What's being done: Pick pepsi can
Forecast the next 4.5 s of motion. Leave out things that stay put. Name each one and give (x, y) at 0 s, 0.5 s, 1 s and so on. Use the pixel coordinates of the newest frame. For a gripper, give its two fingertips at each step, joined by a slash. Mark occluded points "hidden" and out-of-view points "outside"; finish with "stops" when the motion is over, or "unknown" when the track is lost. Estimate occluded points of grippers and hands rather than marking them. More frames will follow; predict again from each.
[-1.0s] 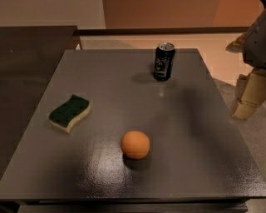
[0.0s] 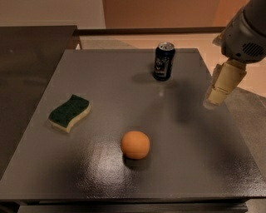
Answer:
dark blue Pepsi can: (164, 62) (164, 62) (164, 62) (164, 62) (164, 62) (164, 62) (164, 62) (164, 61) (163, 55) (163, 45)
robot gripper with beige fingers: (209, 106)/(213, 42) (190, 95)/(203, 41) (179, 84)/(199, 43) (171, 80)/(190, 47) (162, 77)/(175, 50) (157, 74)/(168, 50) (154, 71)/(165, 49) (156, 66)/(162, 53) (156, 59)/(160, 50) (156, 49)/(160, 40)

